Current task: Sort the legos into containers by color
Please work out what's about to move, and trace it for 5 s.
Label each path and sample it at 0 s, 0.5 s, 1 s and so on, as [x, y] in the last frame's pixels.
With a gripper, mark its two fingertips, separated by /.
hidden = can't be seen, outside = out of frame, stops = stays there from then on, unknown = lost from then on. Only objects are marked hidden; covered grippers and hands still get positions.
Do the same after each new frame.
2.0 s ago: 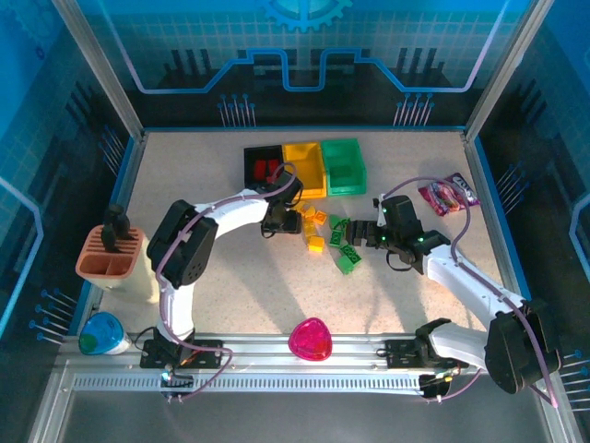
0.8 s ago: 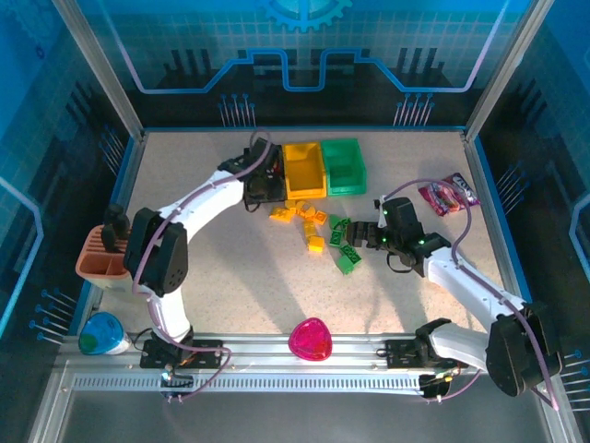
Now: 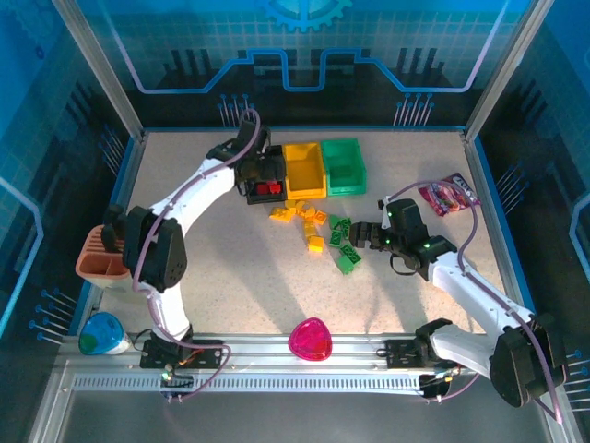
robot's left gripper: [252, 172]/[278, 170] [259, 212]/[284, 213] [267, 210]/[290, 213] [272, 213]/[292, 218] [275, 213]/[290, 217] [276, 213]/[291, 217] [290, 169]/[305, 172] [294, 152]/[313, 155] [284, 178]/[305, 184] [278, 203]/[293, 205] [278, 206]/[291, 207]

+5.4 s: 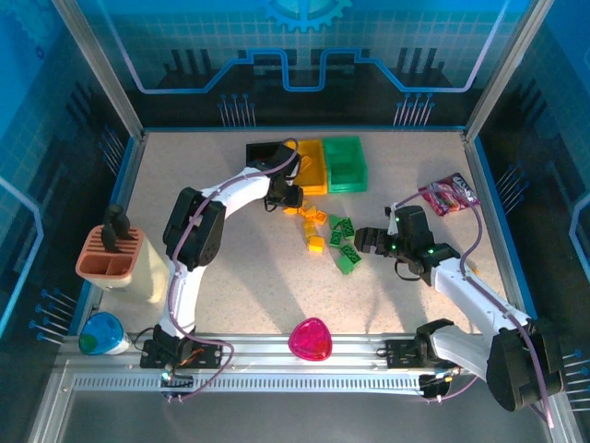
yellow lego brick: [291, 209] [291, 210] hidden hidden hidden hidden hidden [298, 172] [298, 172] [298, 172] hidden
yellow square lego brick: [316, 244] [316, 244] [316, 244] [316, 244] [316, 244] [316, 244] [316, 244] [316, 244] [316, 244] [315, 245] [312, 221]
robot's left gripper: [282, 201]/[296, 203] [285, 203]/[298, 205] [286, 209]/[295, 211] [287, 208]/[296, 210] [297, 177]/[305, 179] [289, 159]/[311, 162] [269, 187]/[291, 191] [248, 226]/[270, 228] [238, 244]/[260, 244] stops
robot's right gripper: [360, 236]/[389, 239] [360, 238]/[389, 241] [360, 237]/[389, 240] [360, 238]/[389, 241] [361, 238]/[390, 241] [363, 239]/[392, 242] [354, 239]/[384, 239] [320, 240]/[346, 234] [303, 248]/[323, 242] [307, 251]/[318, 247] [298, 208]/[310, 204]

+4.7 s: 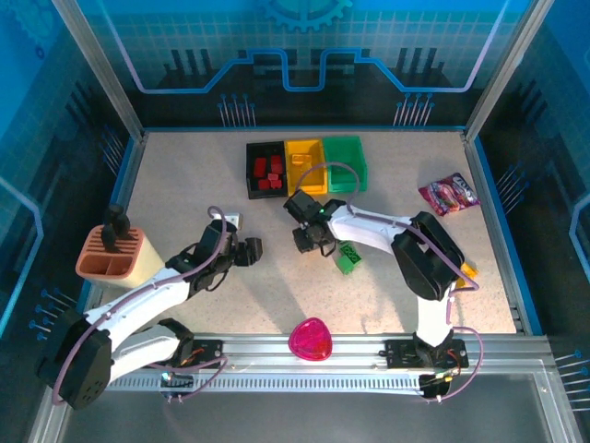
yellow square lego brick: [315, 246] [310, 204] [307, 179] stops
green lego brick: hidden hidden [336, 221] hidden hidden hidden hidden hidden hidden hidden [348, 174]
robot's right gripper: [305, 243]/[316, 239] [297, 188]/[309, 184] [289, 171]/[312, 166] [307, 193]/[334, 186] [327, 227]/[350, 220] [329, 226]/[344, 220] [328, 223]/[339, 218] [330, 222]/[338, 219] [332, 204]/[341, 201] [344, 162]/[354, 160] [335, 162]/[355, 160]

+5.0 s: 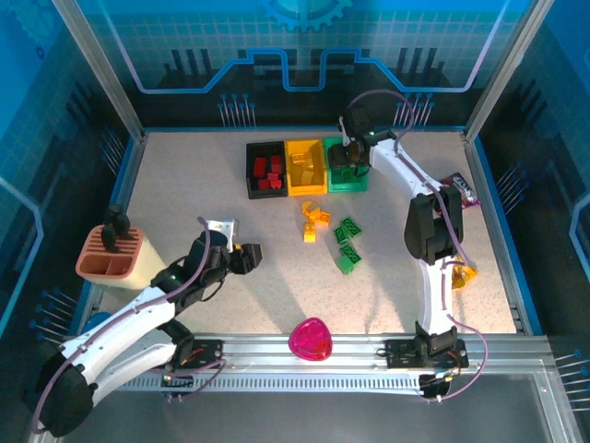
green lego brick: [341, 236] [341, 236] [341, 236] [340, 235] [339, 233] hidden [340, 173] stops
robot's left gripper: [240, 247]/[258, 248] [242, 248]/[260, 249] [245, 248]/[263, 249] [245, 248]/[263, 249] [245, 247]/[264, 248] [246, 248]/[264, 249] [246, 248]/[264, 249] [245, 247]/[263, 248] [249, 249]/[268, 251] [258, 250]/[276, 252] [261, 247]/[280, 250]
robot's right gripper: [335, 162]/[355, 160] [343, 200]/[362, 198] [330, 225]/[345, 221] [331, 242]/[345, 237] [329, 242]/[338, 238] [336, 191]/[346, 188] [336, 162]/[348, 161] [336, 172]/[358, 169] [345, 211]/[367, 207] [343, 231]/[363, 226] [345, 228]/[353, 226]

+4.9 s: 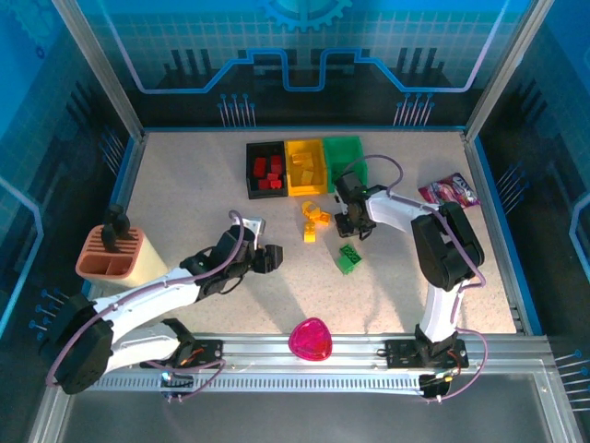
green lego brick: [352, 228] [349, 206] [346, 184] [343, 162] stops
green lego brick: [350, 255] [350, 255] [350, 255] [350, 255] [350, 255] [350, 255] [349, 248] [354, 196] [348, 157] [341, 168] [339, 171]
robot's right gripper: [345, 231]/[354, 228] [345, 167]/[354, 166] [334, 172]/[359, 167] [336, 217]/[362, 210] [338, 249]/[361, 243] [341, 253]/[357, 248] [342, 243]/[352, 240] [346, 191]/[356, 189] [341, 145]/[354, 144] [339, 174]/[365, 174] [335, 214]/[357, 209]

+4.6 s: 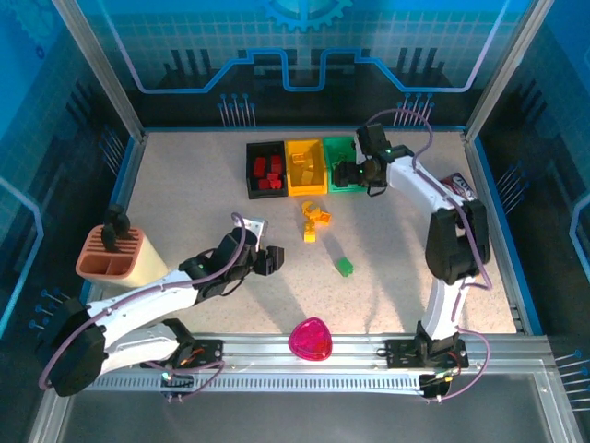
green square lego brick: [344, 267] [344, 267] [344, 268] [345, 261] [348, 226] [350, 179] [351, 160] [351, 166] stops
robot's left gripper: [261, 247]/[280, 251] [266, 250]/[284, 254] [267, 249]/[286, 253] [269, 250]/[287, 254] [269, 250]/[288, 255] [266, 249]/[285, 254] [261, 248]/[281, 252] [275, 245]/[296, 249] [299, 235]/[319, 239] [299, 234]/[316, 238] [299, 235]/[309, 237]
robot's right gripper: [340, 180]/[366, 180] [333, 228]/[353, 223] [328, 260]/[346, 253] [335, 268]/[346, 263] [334, 241]/[343, 237] [350, 162]/[360, 161] [342, 165]/[368, 162] [341, 195]/[369, 191] [347, 216]/[375, 213] [352, 225]/[381, 223] [356, 231]/[384, 230]

